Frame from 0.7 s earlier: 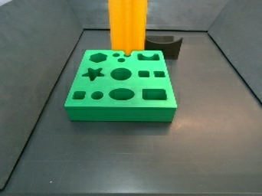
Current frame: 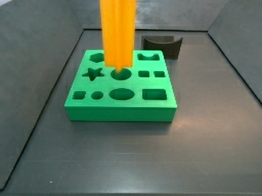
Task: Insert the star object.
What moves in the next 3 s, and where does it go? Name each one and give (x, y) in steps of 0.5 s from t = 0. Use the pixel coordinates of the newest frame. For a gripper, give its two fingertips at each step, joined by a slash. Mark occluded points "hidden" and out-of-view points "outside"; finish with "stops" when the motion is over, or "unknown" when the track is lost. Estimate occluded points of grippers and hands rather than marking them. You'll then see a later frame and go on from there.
orange star-shaped peg: (118, 29) (105, 39) (102, 46) (92, 42) (88, 41) (93, 47) (94, 51)
robot gripper: outside (93, 0)/(119, 0) (91, 12)/(114, 14) (80, 9)/(103, 11) (77, 7)/(98, 10) (82, 17)/(103, 20) (85, 25)/(105, 28)

